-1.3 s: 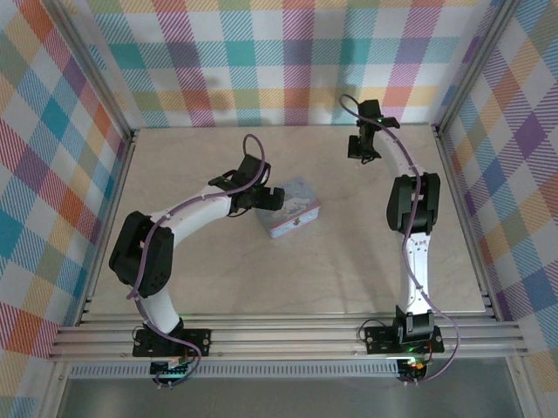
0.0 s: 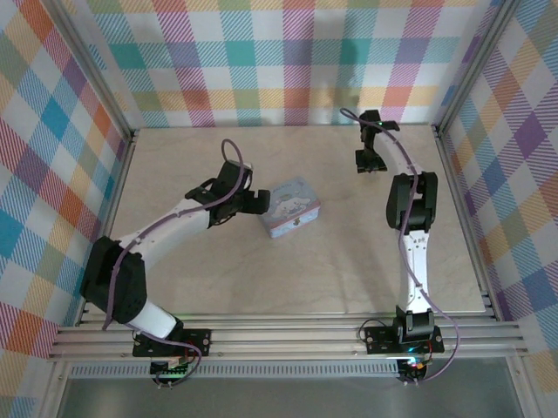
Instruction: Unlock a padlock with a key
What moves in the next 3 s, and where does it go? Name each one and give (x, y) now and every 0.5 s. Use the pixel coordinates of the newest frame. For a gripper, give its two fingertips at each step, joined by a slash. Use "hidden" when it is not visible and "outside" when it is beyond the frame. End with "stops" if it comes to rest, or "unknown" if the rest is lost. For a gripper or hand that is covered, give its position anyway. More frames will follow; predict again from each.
robot's left gripper: (233, 192)/(263, 199) (196, 173)/(232, 176) (163, 187)/(199, 187) (159, 219)/(190, 212) (175, 212)/(205, 210) (182, 202)/(211, 203) (182, 203)/(211, 203)
robot's right gripper: (366, 168)/(378, 167) (363, 167)/(393, 167) (369, 199)/(401, 199) (368, 203)/(399, 202) (370, 199)/(400, 199) (375, 201)/(405, 202) (375, 201)/(405, 202)

